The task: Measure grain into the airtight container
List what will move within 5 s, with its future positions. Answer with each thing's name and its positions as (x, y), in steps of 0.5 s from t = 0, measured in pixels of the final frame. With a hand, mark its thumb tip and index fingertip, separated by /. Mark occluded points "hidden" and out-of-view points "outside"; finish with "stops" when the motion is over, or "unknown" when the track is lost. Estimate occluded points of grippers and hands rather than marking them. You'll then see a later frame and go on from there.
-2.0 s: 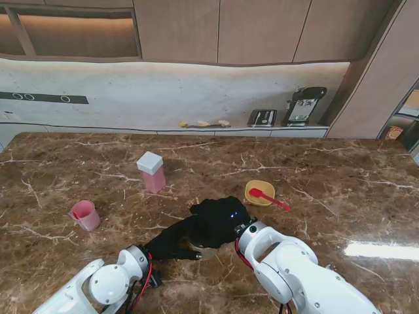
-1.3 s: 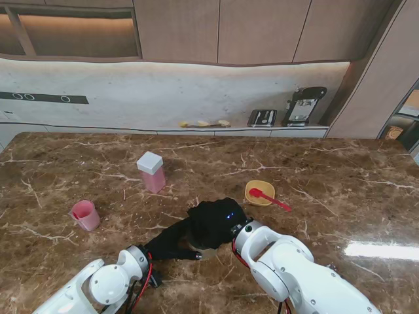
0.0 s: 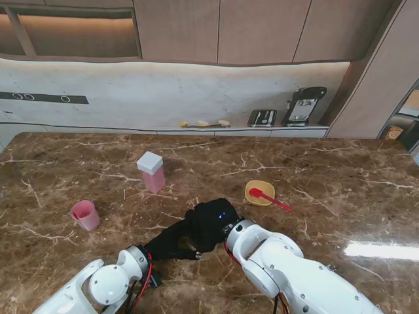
right robot hand: (198, 251)/(187, 222) (189, 245)/(183, 208) (203, 256)/(183, 228) (198, 253)/(186, 223) (192, 249)/(185, 211) (206, 247)/(183, 222) (197, 248)/(187, 221) (196, 251)/(185, 218) (205, 253)/(182, 225) (200, 247)/(185, 219) (191, 244)/(186, 206)

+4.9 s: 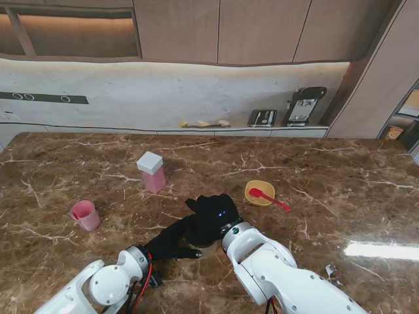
left robot hand: (200, 255)/(204, 222) (200, 255)/(204, 222) (200, 255)/(204, 222) (200, 255)/(204, 222) (200, 255)/(204, 222) (199, 255)/(204, 222) (198, 255)/(204, 222) (197, 255)/(203, 221) (196, 251)/(199, 215) (194, 248)/(195, 208) (191, 243)/(192, 202)
right robot hand: (187, 243)/(187, 202) (206, 247)/(184, 221) (203, 248)/(186, 222) (190, 243)/(188, 208) (201, 246)/(185, 216) (206, 250)/(184, 223) (198, 250)/(186, 221) (193, 249)/(190, 215) (203, 241)/(203, 206) (213, 232)/(215, 197) (223, 224)/(225, 189)

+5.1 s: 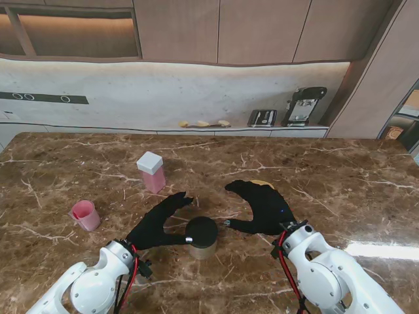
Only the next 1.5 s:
left robot hand: (191, 240)/(192, 200) (183, 229)/(181, 196) (183, 226)/(180, 194) (184, 226)/(181, 194)
right robot hand: (225, 223)/(226, 188) (236, 213)/(233, 183) stops

